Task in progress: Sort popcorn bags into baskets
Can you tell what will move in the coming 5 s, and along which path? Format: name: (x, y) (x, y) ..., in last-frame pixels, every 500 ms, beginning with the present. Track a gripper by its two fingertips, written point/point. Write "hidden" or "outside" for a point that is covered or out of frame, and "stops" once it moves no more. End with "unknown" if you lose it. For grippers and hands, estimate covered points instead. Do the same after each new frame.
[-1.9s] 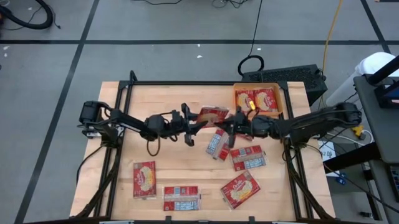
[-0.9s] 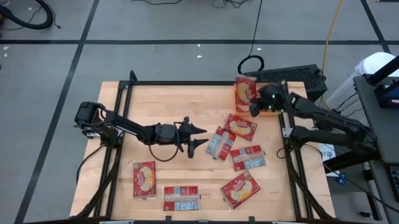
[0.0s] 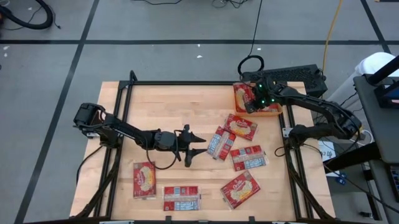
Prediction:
robot's left gripper: (206, 141)/(207, 149) (206, 141)/(207, 149) (205, 142)/(206, 150) (205, 142)/(206, 151) (205, 141)/(207, 149) (204, 144)/(205, 152) (195, 155)/(196, 164) (209, 155)/(209, 163) (211, 148)/(210, 159) (212, 147)/(211, 155) (210, 147)/(210, 147)
robot's right gripper: (248, 105)/(249, 105) (248, 101)/(253, 99) (249, 97)/(253, 94) (251, 97)/(252, 96) (249, 96)/(249, 96) (242, 97)/(242, 97) (222, 132)/(222, 131) (229, 144)/(229, 144) (229, 148)/(230, 148) (227, 147)/(227, 146) (227, 140)/(227, 140)

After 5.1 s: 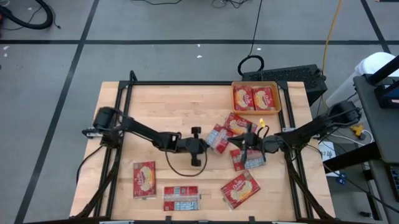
red popcorn bag: (219, 139) (214, 134) (211, 129) (212, 129) (217, 126) (233, 109) (250, 93) (259, 88) (261, 90) (259, 93) (259, 95)
robot's left gripper: (209, 145)/(209, 145) (207, 132)/(207, 132) (206, 127)/(206, 127) (207, 127)/(207, 127) (208, 124)/(209, 127) (204, 117)/(208, 125) (206, 130)/(208, 137) (206, 138)/(207, 145) (206, 142)/(207, 149) stops
robot's right gripper: (227, 139)/(227, 139) (224, 134)/(225, 129) (223, 137)/(225, 127) (215, 133)/(216, 128) (219, 128)/(220, 128) (240, 108)/(240, 107) (260, 87)/(261, 87) (262, 88)/(262, 88) (265, 90)/(265, 90) (264, 92)/(266, 91) (262, 89)/(265, 88)

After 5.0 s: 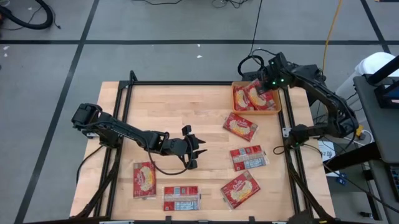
red popcorn bag: (145, 180) (145, 180) (145, 180) (145, 180) (145, 180) (145, 180) (144, 179) (141, 178) (145, 173) (149, 168) (155, 166)
robot's left gripper: (206, 142)/(207, 149) (206, 138)/(207, 145) (206, 138)/(207, 145) (205, 138)/(206, 145) (175, 145)/(177, 151) (158, 167)/(160, 173) (153, 175)/(155, 182) (149, 176)/(150, 180) (162, 162)/(162, 164) (141, 164)/(141, 172) (143, 166)/(144, 173)
robot's right gripper: (260, 88)/(263, 87) (244, 96)/(245, 95) (258, 93)/(258, 93) (246, 91)/(246, 91) (228, 122)/(228, 122) (225, 142)/(226, 142) (226, 161)/(226, 161) (224, 164)/(224, 164) stops

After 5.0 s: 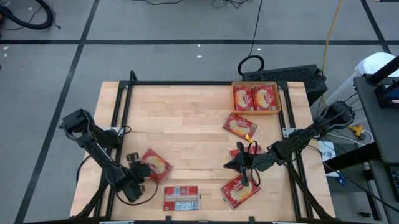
red popcorn bag: (155, 166) (163, 169) (167, 166) (175, 160) (186, 157) (195, 157) (199, 161) (200, 169) (202, 181) (201, 185) (202, 187)
robot's left gripper: (144, 167)/(145, 174) (149, 170)/(150, 177) (146, 166)/(148, 175) (155, 165)/(156, 165) (171, 157)/(171, 158) (182, 159)/(182, 159) (186, 166)/(187, 171) (184, 157)/(187, 167) (191, 164)/(193, 174) (194, 177)/(191, 185) (196, 171)/(193, 181)
robot's right gripper: (224, 166)/(224, 166) (224, 166)/(224, 166) (224, 168)/(224, 167) (217, 160)/(217, 160) (196, 170)/(197, 164) (197, 162)/(197, 155) (202, 161)/(202, 160) (207, 173)/(207, 172) (208, 184)/(208, 184) (204, 185)/(204, 185) (210, 189)/(209, 189)

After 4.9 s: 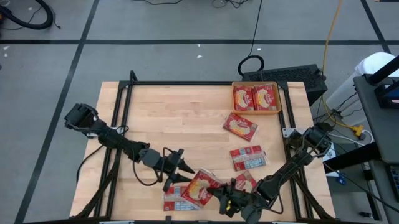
red popcorn bag: (202, 188) (202, 185) (196, 176) (193, 168) (193, 158) (198, 145) (202, 135) (205, 129) (207, 121) (216, 111) (231, 99)
robot's left gripper: (195, 174)/(193, 181) (196, 173)/(192, 184) (194, 174)/(194, 175) (192, 168)/(192, 168) (190, 156)/(190, 157) (193, 144)/(193, 145) (199, 131)/(199, 132) (200, 126)/(200, 128) (200, 123)/(201, 127) (192, 116)/(197, 125) (191, 118)/(195, 125)
robot's right gripper: (208, 187)/(208, 188) (207, 183)/(206, 183) (203, 180)/(203, 180) (207, 184)/(207, 180) (205, 173)/(208, 167) (213, 160)/(216, 153) (214, 141)/(215, 135) (211, 132)/(211, 128) (211, 124)/(211, 124) (226, 107)/(226, 107) (246, 86)/(246, 86)

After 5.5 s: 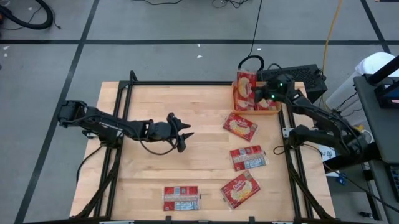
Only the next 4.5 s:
red popcorn bag: (246, 88) (243, 95) stops
red popcorn bag: (181, 198) (181, 198) (181, 198) (181, 198) (181, 198) (181, 198) (187, 188) (194, 177) (195, 175) (196, 172)
robot's left gripper: (191, 126)/(194, 133) (192, 131)/(194, 138) (193, 130)/(196, 137) (193, 131)/(195, 138) (182, 160)/(182, 168) (169, 185)/(166, 198) (170, 200)/(168, 208) (180, 182)/(179, 188) (176, 182)/(176, 193) (180, 182)/(179, 188)
robot's right gripper: (251, 88)/(252, 88) (248, 96)/(248, 96) (250, 92)/(253, 91) (241, 98)/(245, 96) (225, 117)/(227, 113) (223, 131)/(224, 125) (220, 139)/(221, 134) (218, 145)/(219, 139) stops

